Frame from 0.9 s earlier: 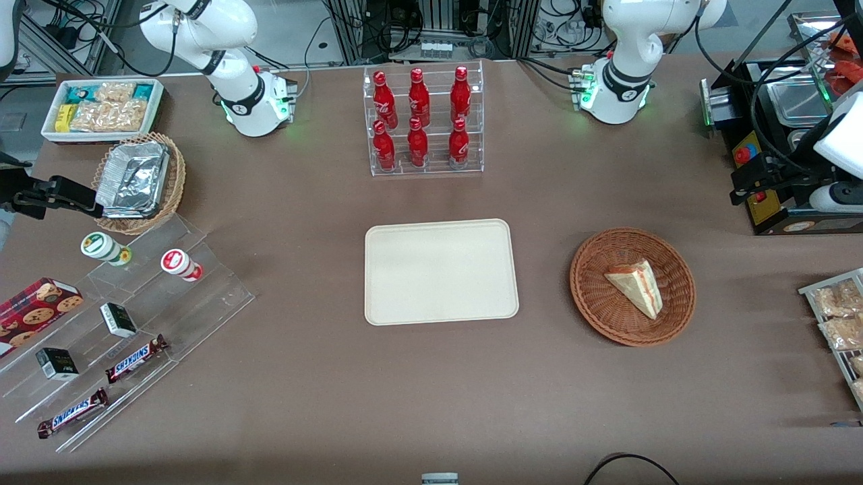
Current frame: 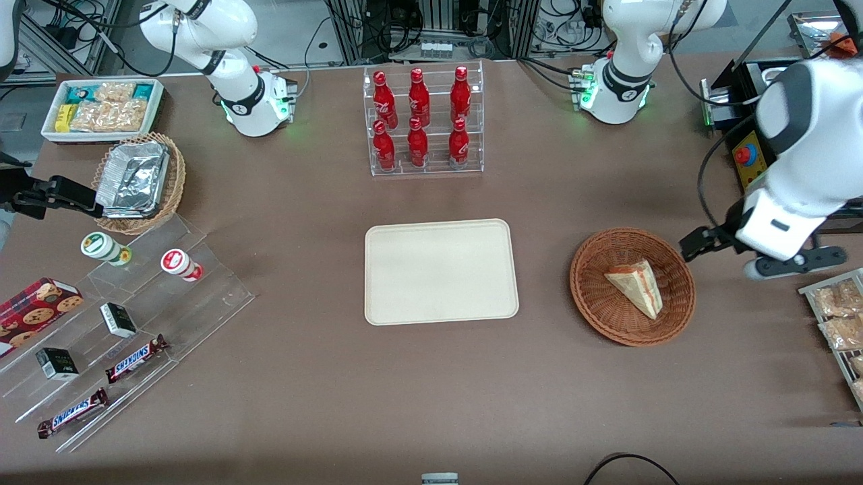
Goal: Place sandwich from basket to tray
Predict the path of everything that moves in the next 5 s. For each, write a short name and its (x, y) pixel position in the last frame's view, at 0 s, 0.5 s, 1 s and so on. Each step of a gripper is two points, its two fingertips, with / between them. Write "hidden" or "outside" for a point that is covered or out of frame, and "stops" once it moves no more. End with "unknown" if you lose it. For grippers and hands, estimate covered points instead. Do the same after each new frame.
triangular sandwich: (638, 287) (638, 287) (638, 287) (638, 287) (609, 286) (560, 283) (510, 281) (481, 279) (461, 278) (440, 277) (434, 276)
right gripper: (746, 265)/(770, 263) (695, 275)/(715, 269) (662, 284)/(681, 276) (645, 290)/(663, 281) (609, 291)/(625, 283) (556, 289)/(573, 284) (503, 286)/(521, 284) (473, 285)/(491, 284) (452, 285)/(470, 284) (431, 284)/(450, 284) (484, 278)/(505, 277)

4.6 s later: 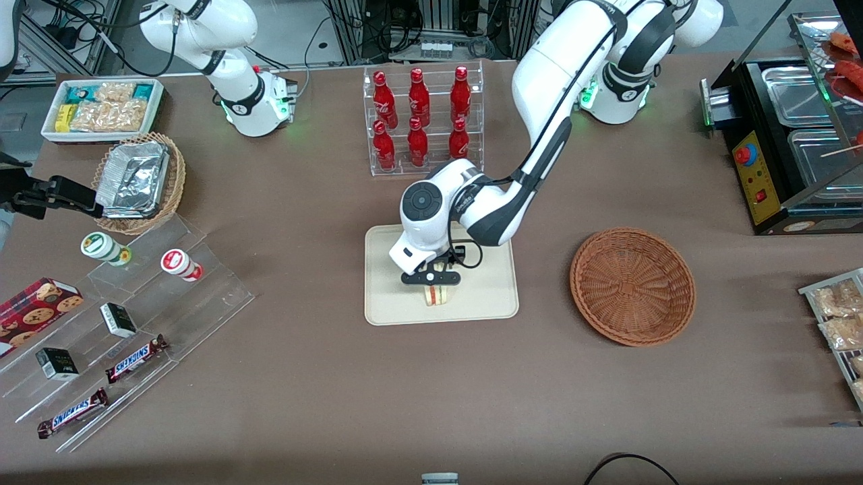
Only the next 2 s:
right gripper: (425, 284)/(444, 284) (508, 276)/(529, 273) (591, 267)/(615, 263) (686, 241)/(710, 238) (740, 226)/(765, 224)

